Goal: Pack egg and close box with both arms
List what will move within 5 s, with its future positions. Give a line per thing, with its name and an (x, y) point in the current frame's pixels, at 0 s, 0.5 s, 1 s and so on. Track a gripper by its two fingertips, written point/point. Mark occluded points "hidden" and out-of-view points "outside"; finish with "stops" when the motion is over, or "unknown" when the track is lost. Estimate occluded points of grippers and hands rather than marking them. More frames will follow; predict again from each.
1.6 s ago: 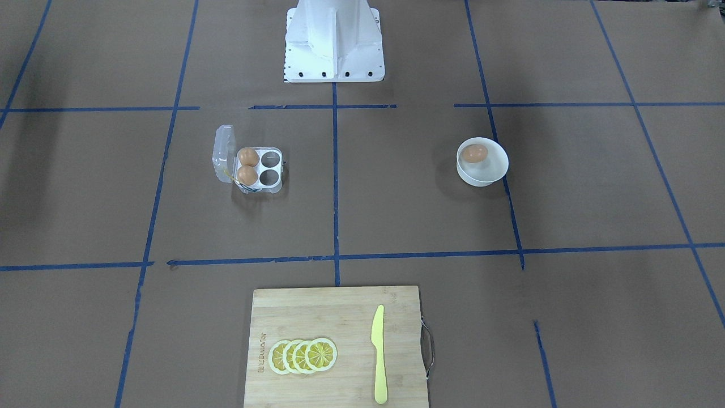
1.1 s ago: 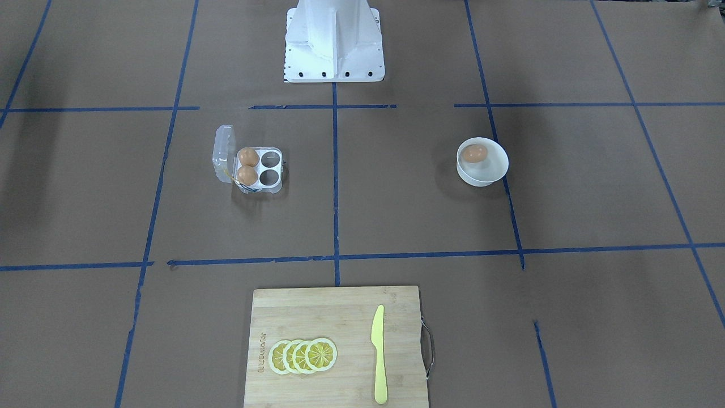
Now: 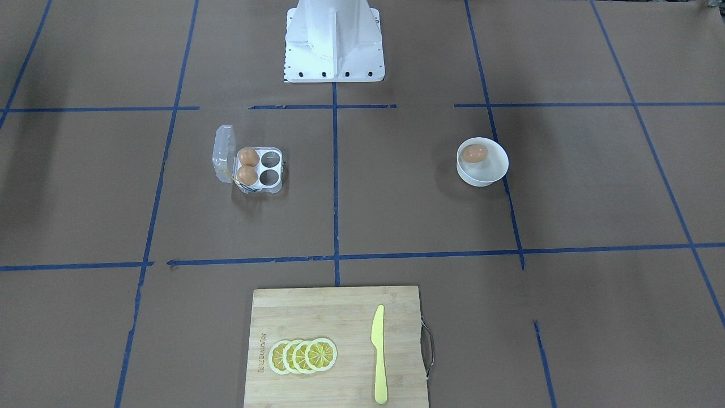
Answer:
robot's left gripper: outside outside outside (720, 159)/(680, 139) (617, 177)/(584, 150) (533, 176)/(508, 145) (498, 169)/(479, 139) (490, 169)/(474, 143) (491, 172)/(475, 148) (490, 171)/(475, 148) (485, 169)/(471, 145)

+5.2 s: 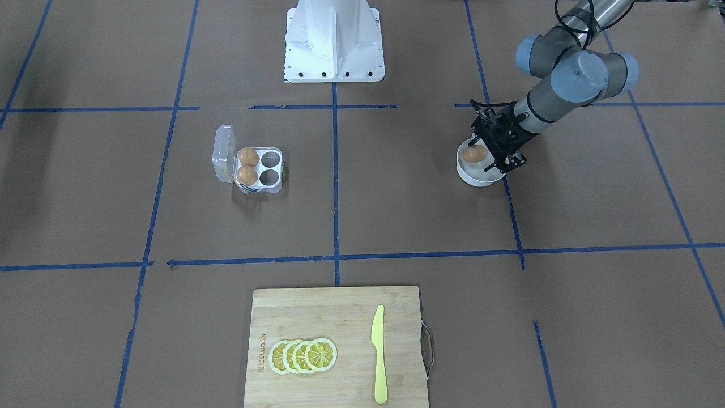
brown egg: (475, 153) (475, 154) (476, 155) (477, 157) (483, 161) (489, 164) (427, 154) (346, 141) (288, 135) (278, 143) (268, 151)
robot's left gripper: (485, 169)/(471, 146) (486, 170)/(471, 148) (484, 170)/(471, 149) (480, 167)/(471, 151) (481, 168)/(471, 153) (499, 176)/(483, 163) (453, 159)/(434, 149) (345, 137)/(327, 131) (285, 141)/(266, 136) (274, 155)/(255, 150) (272, 158)/(253, 153)

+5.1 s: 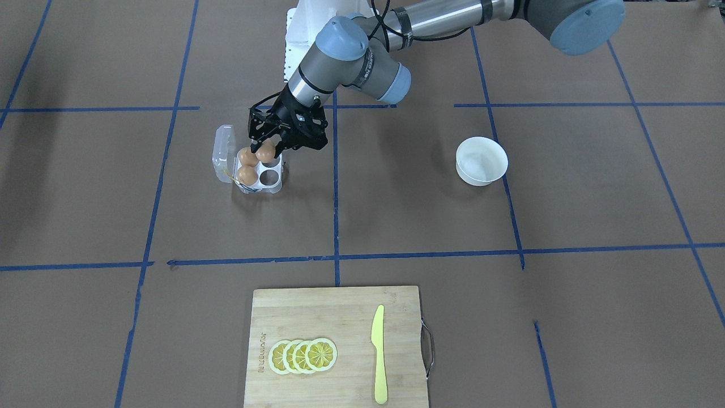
robot's left gripper: (271, 158)/(252, 153) (281, 159)/(247, 151) (292, 168)/(257, 159) (362, 187)/(327, 177) (466, 211)/(429, 197) (514, 218)/(475, 203) (539, 219)/(499, 204) (637, 218)/(592, 202) outside outside outside
robot's right gripper: outside outside outside (5, 158)/outside (143, 176)/(106, 182) (271, 169)/(234, 174) (294, 156)/(255, 161) (208, 164)/(166, 168) (25, 169)/outside outside outside

